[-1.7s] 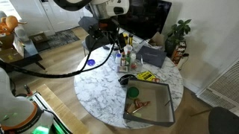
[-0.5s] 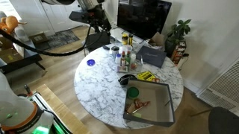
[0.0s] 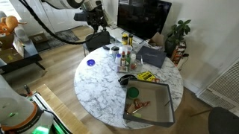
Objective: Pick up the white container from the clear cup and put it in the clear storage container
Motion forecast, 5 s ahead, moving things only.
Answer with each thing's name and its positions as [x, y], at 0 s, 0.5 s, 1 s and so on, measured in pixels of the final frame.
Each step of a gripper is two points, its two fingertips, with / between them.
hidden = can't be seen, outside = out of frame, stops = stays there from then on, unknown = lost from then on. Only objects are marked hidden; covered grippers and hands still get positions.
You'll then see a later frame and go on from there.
gripper: [106, 30]/[96, 30] [114, 26]/[105, 25] [114, 25]/[105, 24] [120, 29]/[112, 28] [125, 38]/[117, 37] [129, 43]/[121, 42] [129, 48]/[122, 46] [130, 49]/[122, 47] [128, 48]/[124, 47] [129, 50]/[125, 49] [129, 53]/[126, 52]

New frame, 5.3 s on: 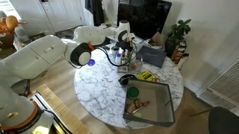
gripper: [130, 54]/[125, 53] [128, 55]/[125, 54] [128, 54]/[125, 53] [127, 49]/[125, 48] [128, 48]/[125, 47] [126, 50]/[123, 49] [128, 49]/[125, 48] [129, 51]/[126, 50] [128, 53]/[126, 51] [129, 53]/[125, 51] [127, 54]/[126, 53]

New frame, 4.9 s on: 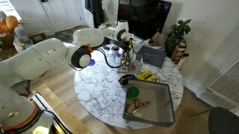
small white container: hidden hidden hidden hidden [126, 48] [129, 48] [130, 54] [130, 61] [131, 65] [133, 67] [135, 70]
green bottle with red cap: [128, 58] [128, 58] [128, 58] [128, 58] [128, 58] [128, 58] [128, 58] [128, 58] [129, 59] [132, 59] [133, 59]
gripper: [128, 54]/[126, 53] [127, 56]/[124, 54] [126, 55]/[123, 55] [125, 50]/[122, 49] [125, 47]/[123, 46] [130, 48]/[127, 48] [130, 57]/[127, 56] [128, 63]/[126, 61] [133, 64]/[131, 62] [134, 65]/[133, 64] [135, 64]/[132, 61]

